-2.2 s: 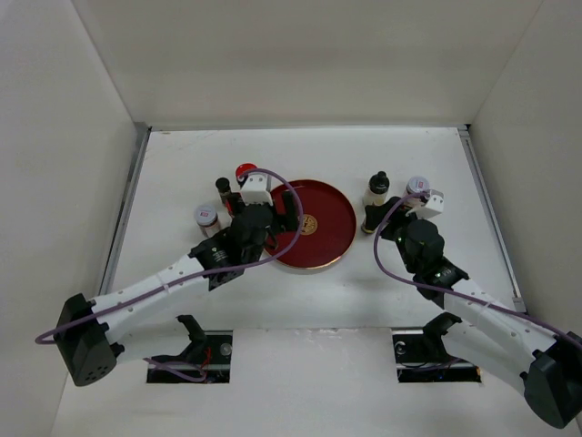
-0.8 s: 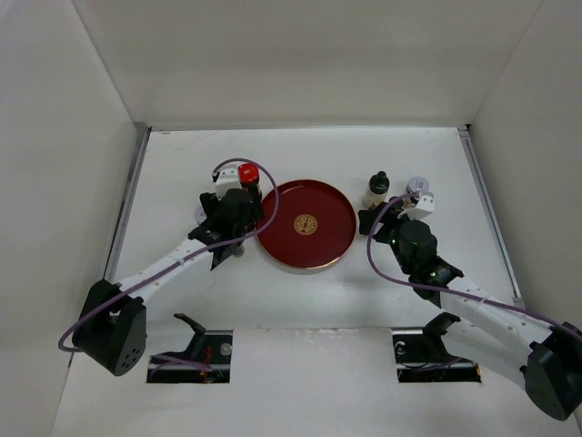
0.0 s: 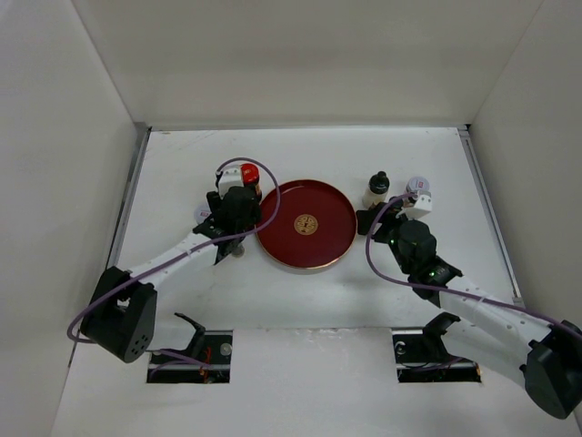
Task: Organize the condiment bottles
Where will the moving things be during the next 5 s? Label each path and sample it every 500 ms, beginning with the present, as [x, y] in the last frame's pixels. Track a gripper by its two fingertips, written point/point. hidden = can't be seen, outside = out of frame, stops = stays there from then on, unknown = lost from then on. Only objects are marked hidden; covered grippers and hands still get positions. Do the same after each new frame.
red-lidded sauce jar: [250, 182] hidden [248, 182] [248, 182] [248, 182] hidden hidden hidden hidden hidden [282, 195]
robot's left gripper: [228, 209]/[252, 205] [250, 184]/[275, 183] [289, 180]/[312, 182] [291, 174]/[319, 175] [256, 155]/[289, 151] [230, 170]/[261, 163] [238, 180]/[260, 176] [242, 172]/[267, 170] [266, 181]/[290, 181] [271, 190]/[294, 191] [261, 179]/[294, 178]

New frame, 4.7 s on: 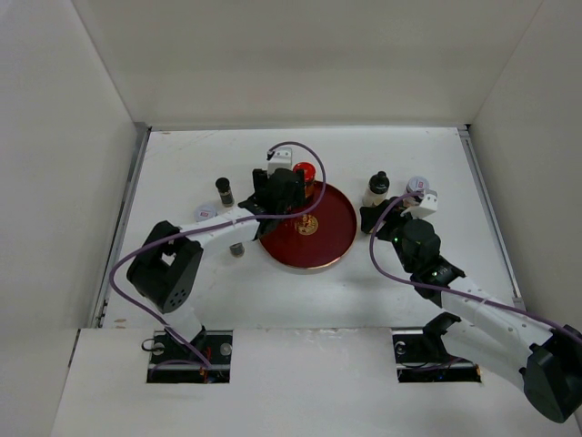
white-lidded jar: [208, 221] [208, 221] hidden hidden hidden hidden hidden hidden hidden [308, 211] [308, 211]
robot's left gripper: [270, 188]/[297, 189] [248, 179]/[281, 176] [188, 209]/[215, 194] [193, 222]/[217, 209] [193, 218]/[213, 207] [238, 197]/[263, 193] [295, 208]/[317, 210] [299, 202]/[323, 204] [278, 177]/[312, 176] [210, 183]/[233, 174] [216, 186]/[234, 178]

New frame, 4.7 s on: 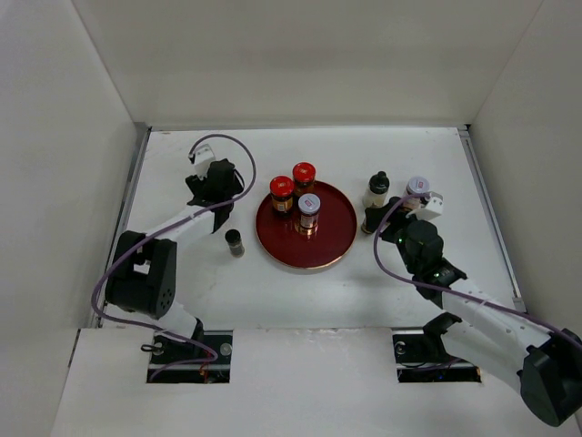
robot's left gripper: [209, 192]/[230, 182] [219, 184]/[231, 179] [235, 173]/[250, 169] [257, 202]/[272, 200] [264, 212]/[278, 211] [254, 214]/[282, 212] [245, 206]/[271, 203] [224, 232]/[245, 229] [228, 236]/[242, 233] [273, 225]/[288, 226] [281, 218]/[296, 219]

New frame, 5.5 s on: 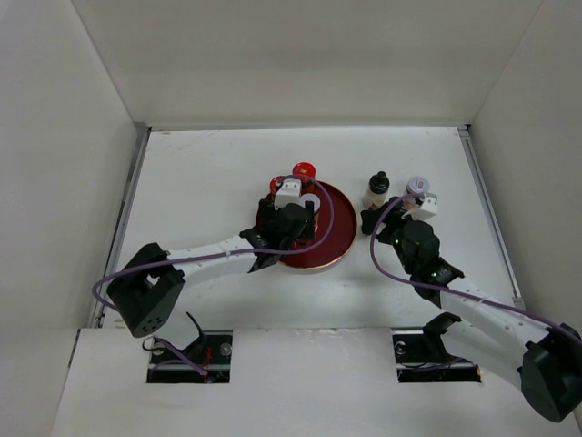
slim yellow-labelled bottle: hidden [370, 217] [370, 217] [370, 217] [370, 216] [367, 208] [352, 191] [333, 184] [327, 185] stops
robot's left gripper: [277, 218]/[307, 220] [270, 196]/[306, 196] [226, 212]/[238, 208] [217, 232]/[230, 225] stops
robot's right gripper: [363, 211]/[385, 217] [366, 208]/[386, 213] [372, 202]/[387, 205] [370, 196]/[390, 199] [371, 202]/[388, 205] [372, 198]/[382, 199] [358, 174]/[368, 175] [329, 170]/[339, 170] [315, 168]/[334, 168] [363, 159]/[387, 163] [369, 178]/[395, 181]

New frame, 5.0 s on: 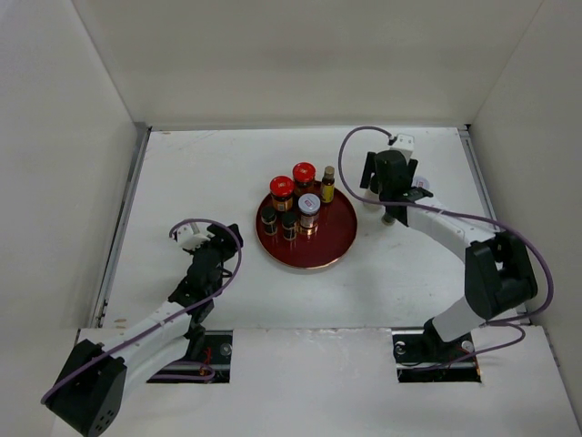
white bottle with black cap: [376, 190] [376, 190] [364, 192] [339, 200] [336, 206] [336, 206] [336, 206] [336, 206] [336, 206] [336, 206] hidden
small black-capped spice bottle: [392, 210] [392, 210] [392, 210] hidden [392, 210] hidden hidden hidden hidden [309, 238] [309, 238]
robot's right gripper: [370, 175]/[396, 180] [368, 179]/[388, 182] [364, 174]/[385, 176] [329, 194]/[349, 193] [329, 194]/[356, 193] [381, 191]/[407, 197] [388, 200]/[407, 206] [382, 205]/[397, 208] [315, 222]/[330, 220] [302, 229]/[318, 225] [306, 219]/[332, 215]

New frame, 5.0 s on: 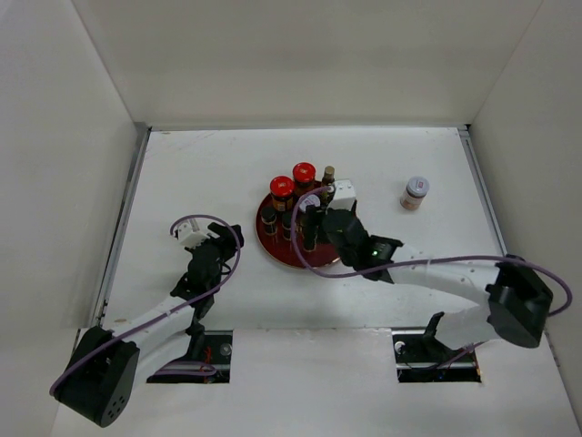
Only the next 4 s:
white-lidded jar: [415, 193] hidden hidden hidden [372, 216] [337, 233] stops
robot's left gripper: [222, 236]/[237, 225] [224, 236]/[239, 226] [224, 237]/[240, 226] [225, 237]/[240, 226] [225, 238]/[242, 227] [219, 233]/[241, 218] [216, 237]/[239, 221] [213, 235]/[238, 216] [214, 227]/[241, 209]
robot's right gripper: [306, 219]/[332, 215] [404, 187]/[424, 197] [409, 179]/[434, 191] [407, 184]/[426, 192] [363, 209]/[385, 212] [331, 226]/[352, 225] [322, 220]/[349, 218] [364, 193]/[391, 202] [380, 211]/[405, 225]

